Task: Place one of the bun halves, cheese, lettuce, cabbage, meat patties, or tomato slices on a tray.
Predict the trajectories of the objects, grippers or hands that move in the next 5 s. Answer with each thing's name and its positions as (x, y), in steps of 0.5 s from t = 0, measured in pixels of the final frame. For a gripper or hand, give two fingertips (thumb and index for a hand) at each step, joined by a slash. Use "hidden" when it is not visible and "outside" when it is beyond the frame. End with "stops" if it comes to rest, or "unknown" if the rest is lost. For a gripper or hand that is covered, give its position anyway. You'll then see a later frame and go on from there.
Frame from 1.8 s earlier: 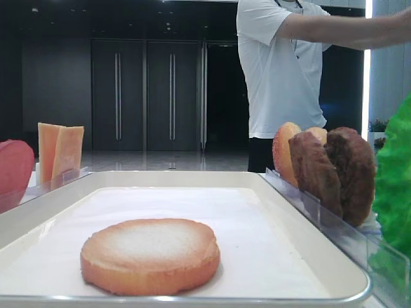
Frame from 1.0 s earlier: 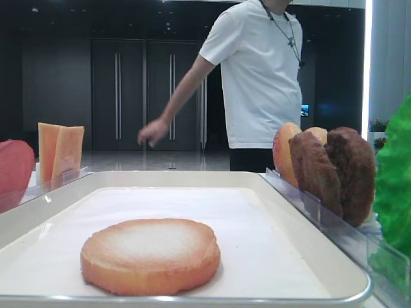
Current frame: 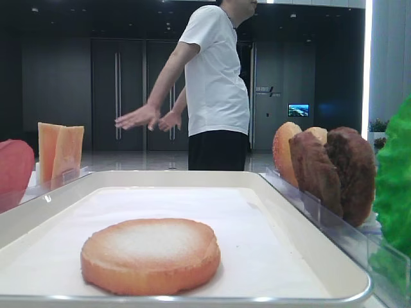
green lettuce leaf: (410, 176) (410, 176) (410, 176) (410, 176) (410, 176) (410, 176) (410, 176) (410, 176) (410, 174) (398, 145) (286, 93)
human hand on the left: (151, 130)/(118, 126) (339, 65)/(349, 83) (350, 74)/(359, 90) (362, 83)/(369, 98) (361, 95)/(367, 109) (346, 111)/(353, 124) (332, 126)/(339, 139) (181, 141)/(176, 141) (344, 99)/(347, 111) (175, 147)/(167, 144) (177, 151)/(167, 151)
human hand on the right: (179, 130)/(162, 130) outside outside outside (347, 83)/(363, 95) outside outside outside outside outside outside

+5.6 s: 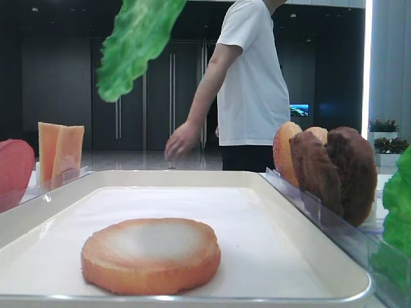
green lettuce leaf: (143, 27) (81, 85) (67, 147) (84, 178) (105, 190) (125, 202) (135, 208) (143, 226) (148, 239) stops
human hand on the left: (180, 156)/(168, 159) (314, 138)/(315, 152) (284, 158)/(277, 169) (267, 162)/(261, 167) (240, 159)/(234, 164) (213, 157)/(207, 161) (198, 139)/(194, 145) (194, 134)/(189, 139) (195, 135)/(189, 139) (215, 134)/(210, 139) (245, 134)/(240, 139)
human hand on the right: outside outside outside outside outside outside outside (196, 112)/(188, 128) (202, 112)/(190, 128) (223, 114)/(212, 130) (249, 115)/(241, 129)
robot's right gripper: outside (82, 32)/(89, 39) (91, 87)/(98, 93) (114, 114)/(119, 119) (136, 131)/(142, 135) (153, 145)/(158, 148) (155, 146)/(168, 154) (153, 131)/(204, 162) (224, 88)/(272, 111) (400, 70)/outside outside

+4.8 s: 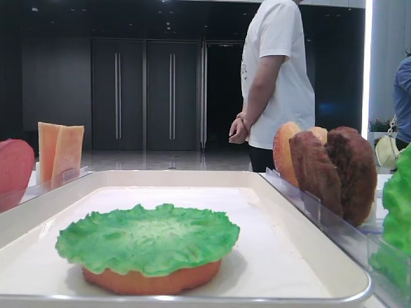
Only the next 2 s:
human hand on the left: (234, 136)/(229, 141) (260, 131)/(256, 137) (286, 126)/(283, 132) (304, 125)/(301, 133) (318, 124)/(315, 133)
human hand on the right: (240, 116)/(231, 131) (264, 115)/(256, 126) (289, 115)/(280, 121) (309, 114)/(299, 120) (324, 114)/(313, 120)

